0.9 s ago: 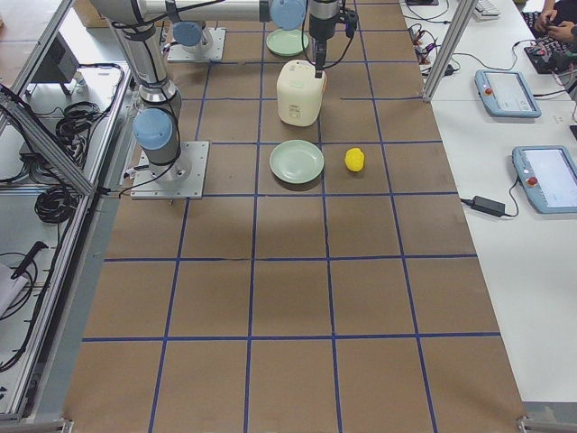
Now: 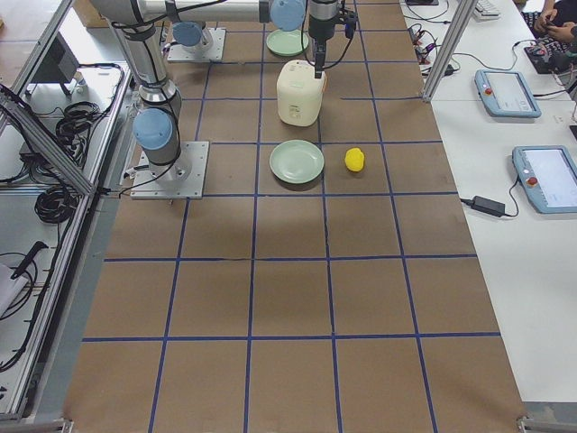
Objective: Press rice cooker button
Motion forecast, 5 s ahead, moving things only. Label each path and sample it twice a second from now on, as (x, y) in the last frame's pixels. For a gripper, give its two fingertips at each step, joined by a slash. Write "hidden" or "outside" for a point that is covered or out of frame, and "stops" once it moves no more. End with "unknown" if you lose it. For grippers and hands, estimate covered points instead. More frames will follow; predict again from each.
robot gripper: (318, 78)/(318, 76) (318, 77)/(318, 75) (317, 76)/(317, 74) (309, 73)/(309, 71) (301, 69)/(301, 67) (299, 73)/(299, 72) (298, 79)/(298, 77) (299, 82)/(299, 80) stops

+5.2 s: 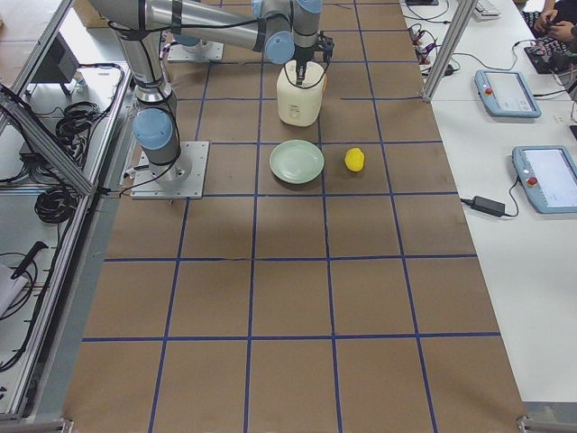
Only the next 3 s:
robot gripper: (298, 86)/(298, 84) (298, 86)/(298, 84) (302, 81)/(302, 79) (308, 74)/(308, 72) (313, 74)/(313, 73) (318, 75)/(318, 73) (318, 75)/(318, 73)

